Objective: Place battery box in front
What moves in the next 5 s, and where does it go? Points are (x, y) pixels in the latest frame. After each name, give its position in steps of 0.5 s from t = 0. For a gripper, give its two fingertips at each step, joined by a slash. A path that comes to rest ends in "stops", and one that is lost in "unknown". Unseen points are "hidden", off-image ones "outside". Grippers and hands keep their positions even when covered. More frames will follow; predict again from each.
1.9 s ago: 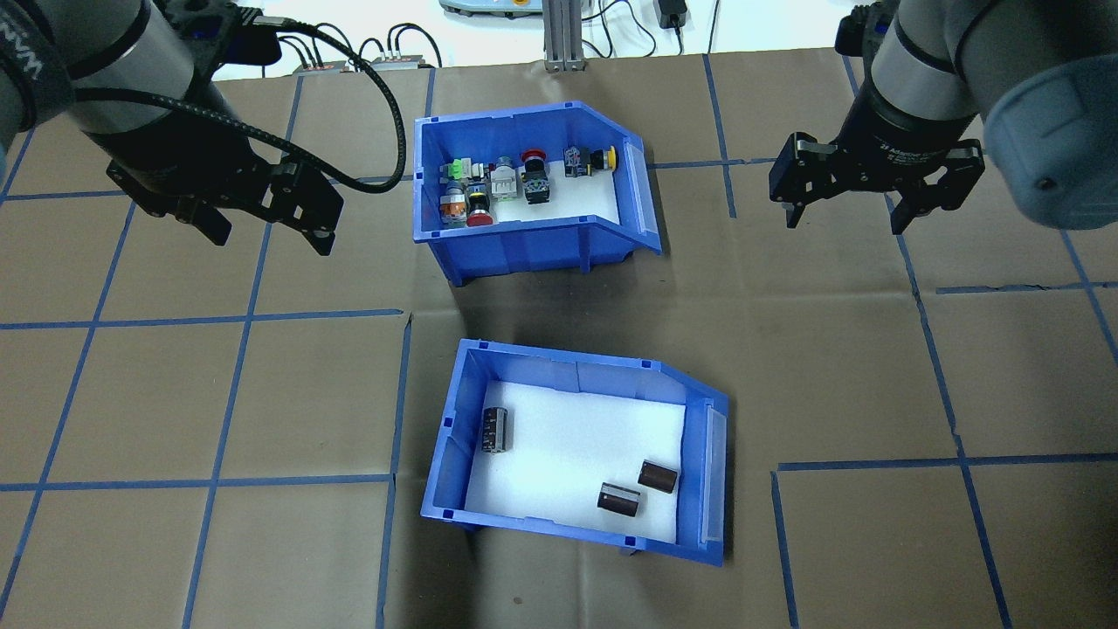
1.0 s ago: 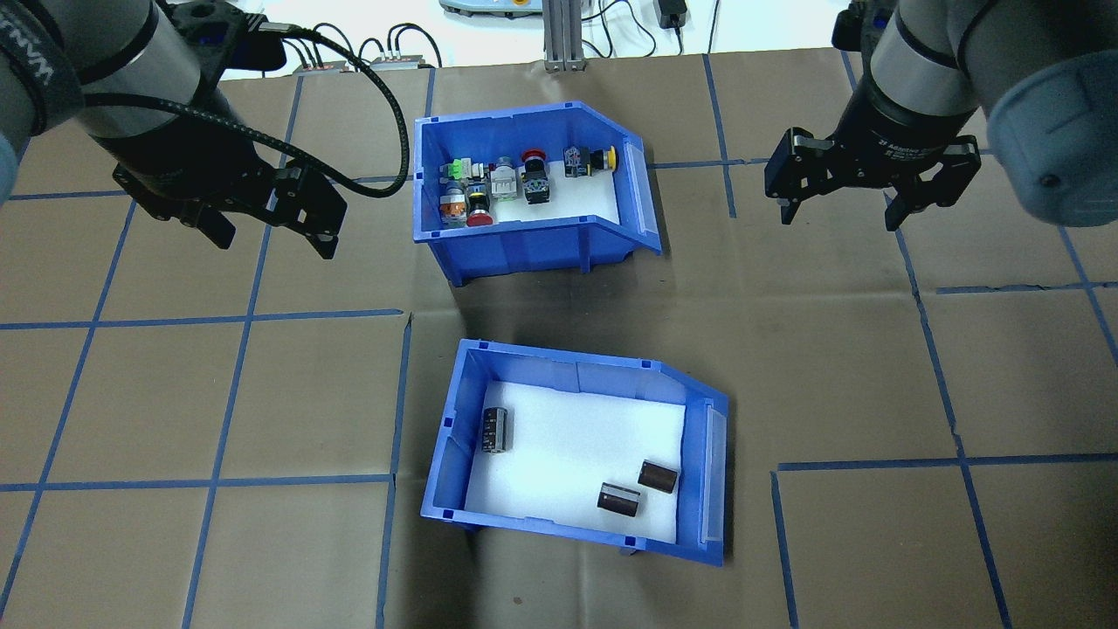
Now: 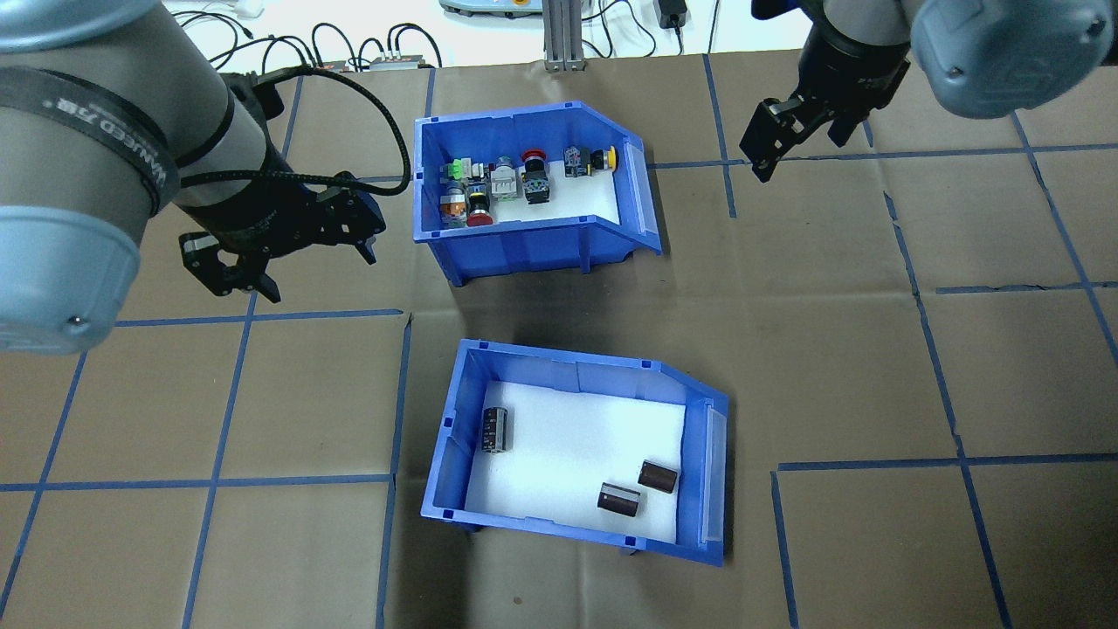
blue bin with black batteries: (576, 451) (576, 451) (576, 451) (576, 451) (576, 451) (576, 451) (576, 451) (571, 439) (520, 364) (483, 261) (500, 175)
blue bin with colored push buttons: (535, 190) (535, 190) (535, 190) (535, 190) (535, 190) (535, 190) (537, 185) (607, 133) (734, 96) (853, 107) (917, 147)
robot's left gripper: (283, 295)/(369, 259) (377, 432)/(437, 362) (465, 522)/(509, 443) (490, 565)/(520, 485) (502, 572)/(527, 500) (519, 570)/(539, 510) (543, 536)/(543, 535) (549, 522)/(549, 522) (470, 450)/(470, 450) (442, 334)/(442, 334) (477, 236)/(477, 235)
robot's right gripper: (760, 174)/(830, 141) (670, 159)/(712, 110) (565, 186)/(583, 127) (513, 239)/(519, 180) (507, 255)/(510, 201) (510, 237)/(510, 232) (521, 221)/(521, 219) (586, 165)/(586, 163) (730, 111)/(729, 109) (867, 127)/(866, 125) (932, 181)/(931, 179)

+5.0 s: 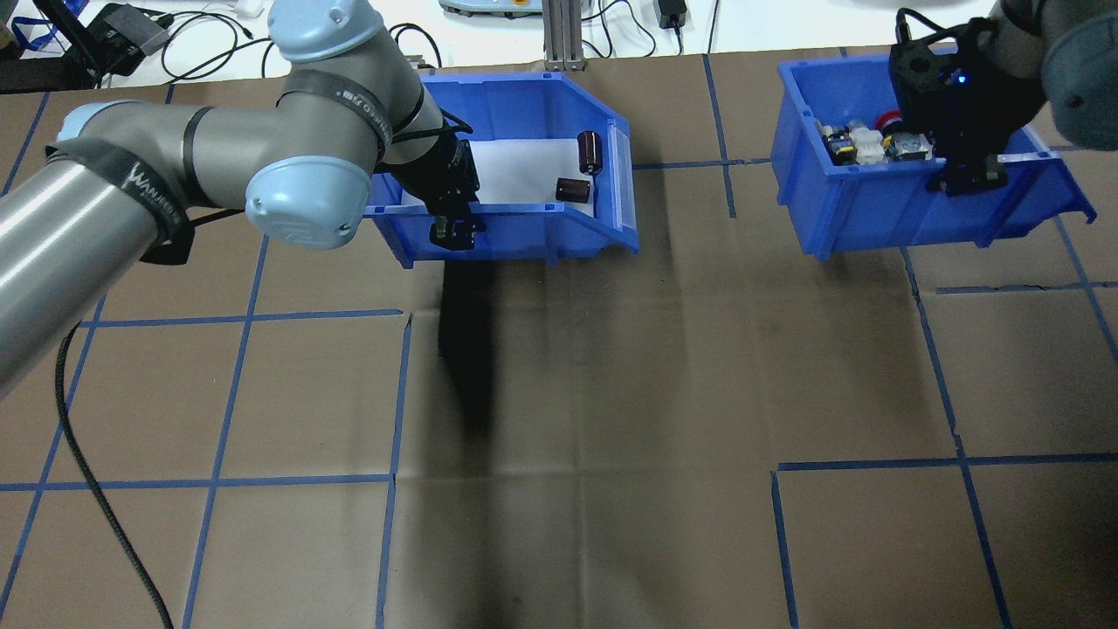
blue bin with black batteries: (503, 168) (550, 147) (564, 144) (599, 154) (589, 164) stops
blue bin with colored push buttons: (921, 152) (909, 215) (906, 226) (886, 250) (885, 252) (879, 266) (845, 312) (788, 350) (717, 365) (659, 374) (639, 393)
robot's left gripper: (481, 230)/(481, 230) (543, 198)/(544, 196) (578, 203)/(578, 198) (583, 219)/(584, 190) (573, 226)/(572, 172) (531, 217)/(539, 160) (417, 225)/(473, 171) (300, 276)/(392, 253) (244, 316)/(338, 328) (210, 312)/(306, 322) (217, 312)/(311, 322)
robot's right gripper: (934, 189)/(933, 186) (928, 275)/(927, 272) (914, 304)/(913, 300) (905, 304)/(904, 301) (905, 305)/(904, 301) (903, 321)/(902, 317) (877, 378)/(877, 374) (787, 417)/(786, 412) (703, 437)/(703, 432) (642, 448)/(642, 443) (626, 487)/(624, 434)

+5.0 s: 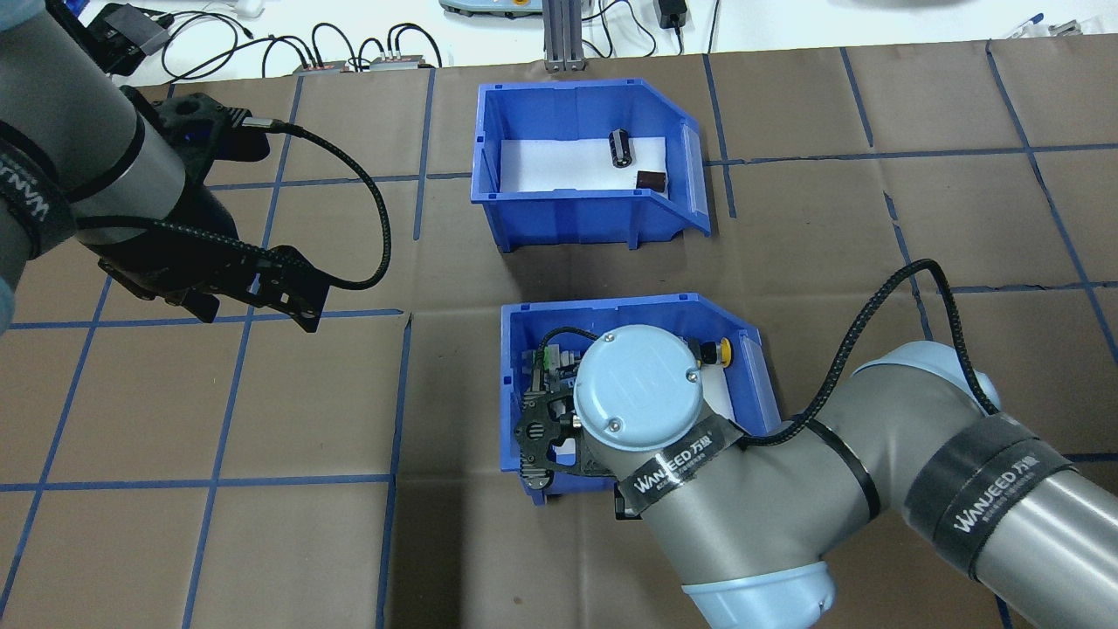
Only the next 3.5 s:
robot's right gripper: (625, 492)/(624, 430) (623, 503)/(621, 422) (626, 482)/(626, 396) (663, 388)/(683, 306) (739, 292)/(804, 242) (776, 193)/(870, 183) (788, 175)/(886, 178) (778, 185)/(873, 190)

